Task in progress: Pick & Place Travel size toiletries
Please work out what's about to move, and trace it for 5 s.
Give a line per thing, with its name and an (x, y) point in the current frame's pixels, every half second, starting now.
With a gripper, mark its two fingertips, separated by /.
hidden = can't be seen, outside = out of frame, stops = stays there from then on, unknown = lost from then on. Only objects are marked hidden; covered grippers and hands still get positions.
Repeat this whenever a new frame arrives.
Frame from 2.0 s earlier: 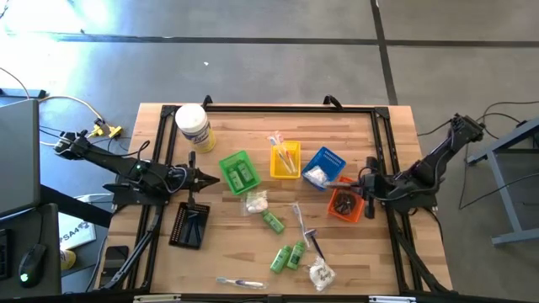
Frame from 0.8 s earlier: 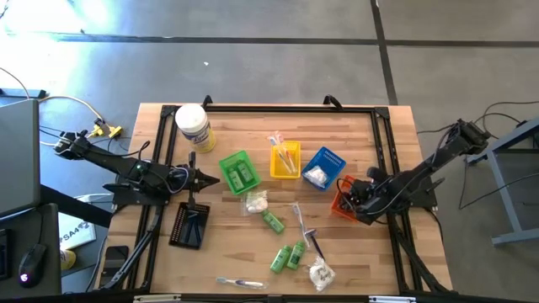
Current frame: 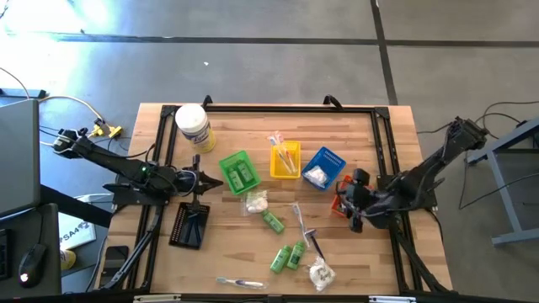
bag of cotton balls: (321, 274) (321, 274) (321, 274) (321, 274) (321, 274) (321, 274) (321, 274) (319, 270) (319, 237) (321, 176) (319, 169)
robot's right gripper: (333, 208)/(335, 194) (327, 229)/(327, 228) (320, 224)/(320, 224) (313, 239)/(313, 239) (310, 267)/(307, 260) (312, 280)/(308, 266) (313, 278)/(309, 265) (310, 271)/(310, 271) (312, 237)/(312, 237) (316, 167)/(316, 167) (317, 158)/(317, 158)

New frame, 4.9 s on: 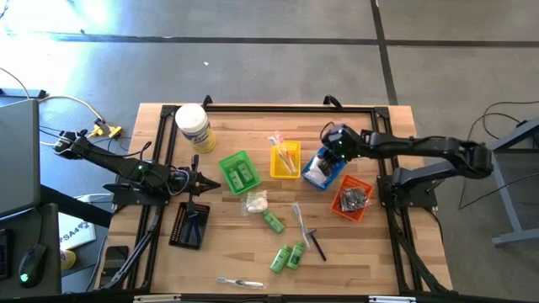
robot's left gripper: (221, 186)/(221, 186) (221, 186)/(221, 186) (221, 186)/(221, 186) (222, 183)/(222, 183) (214, 172)/(214, 172) (211, 174)/(211, 174) (212, 176)/(212, 176) (212, 176)/(212, 176) (215, 173)/(215, 173) (230, 179)/(230, 179) (269, 198)/(267, 207)
robot's right gripper: (317, 157)/(317, 157) (316, 162)/(318, 159) (318, 155)/(322, 146) (335, 156)/(335, 155) (336, 169)/(336, 169) (341, 172)/(341, 172) stops

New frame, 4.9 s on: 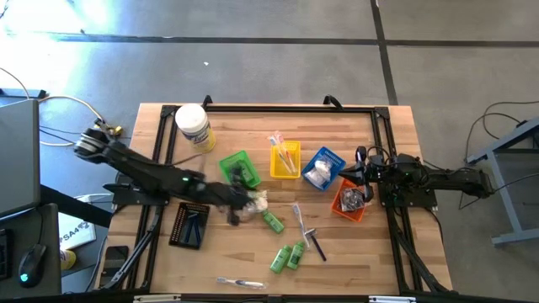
wrapped toothbrush: (302, 225) (302, 225) (302, 225) hidden hidden (275, 160) (272, 154) (272, 153) (275, 155) stops
dark blue razor: (317, 244) (317, 244) (317, 244) (323, 241) (334, 235) (339, 232) stops
robot's left gripper: (259, 190)/(258, 196) (298, 213)/(293, 220) (306, 217)/(300, 223) (303, 217)/(297, 222) (299, 215)/(298, 215) (287, 175)/(287, 175) (267, 138)/(267, 138) (272, 146)/(272, 146) (274, 151)/(274, 151) (277, 150)/(271, 154) (273, 147)/(265, 155)

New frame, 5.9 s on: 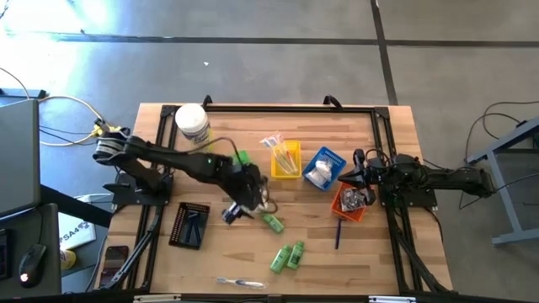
small green bottle: (272, 221) (272, 221) (272, 221) (272, 221) (272, 221) (272, 221) (272, 221) (272, 221) (269, 219) (257, 197) (248, 178)
robot's left gripper: (263, 206)/(254, 217) (264, 211)/(256, 223) (241, 194)/(235, 208) (235, 189)/(232, 199) (251, 194)/(248, 205) (276, 215)/(267, 229) (281, 220)/(272, 232) (280, 220)/(274, 230) (275, 220)/(270, 226) (261, 192)/(257, 199) (243, 170)/(238, 176)

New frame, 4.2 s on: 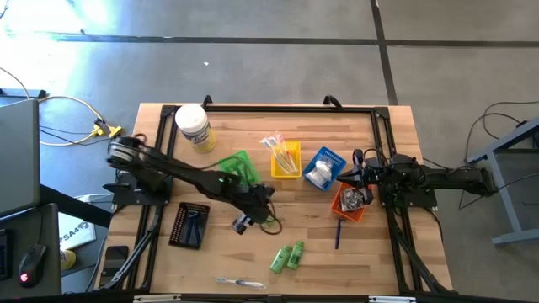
small green bottle: (265, 216) (251, 184) (248, 178) (246, 177) (245, 176) hidden hidden (236, 173) stops
robot's left gripper: (272, 214)/(267, 220) (249, 175)/(244, 181) (242, 172)/(237, 177) (244, 174)/(239, 179) (247, 170)/(241, 178) (243, 166)/(236, 178) (243, 158)/(237, 174) (239, 178)/(234, 190) (224, 197)/(224, 198) (217, 188)/(217, 188) (217, 189)/(217, 189)

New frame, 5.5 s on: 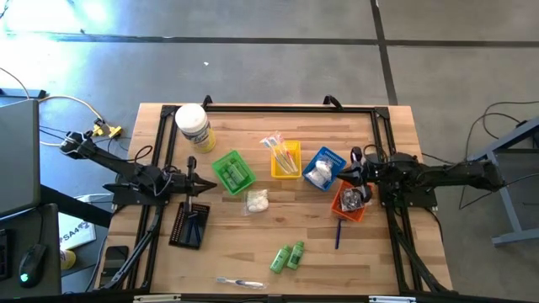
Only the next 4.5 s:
dark blue razor: (339, 232) hidden hidden hidden hidden hidden hidden hidden (303, 223) (275, 214)
robot's left gripper: (217, 187)/(217, 187) (216, 185)/(216, 185) (217, 186)/(217, 186) (216, 186)/(216, 186) (217, 186)/(217, 186) (216, 186)/(216, 186) (216, 186)/(216, 186) (216, 186)/(216, 186) (216, 186)/(216, 186) (224, 190)/(221, 203)
robot's right gripper: (335, 175)/(335, 175) (321, 197)/(321, 197) (325, 242)/(325, 242) (333, 247)/(338, 243) (333, 240)/(345, 236) (333, 240)/(344, 234) (330, 244)/(338, 239) (323, 244)/(324, 244) (306, 228)/(307, 227) (270, 212)/(270, 211)

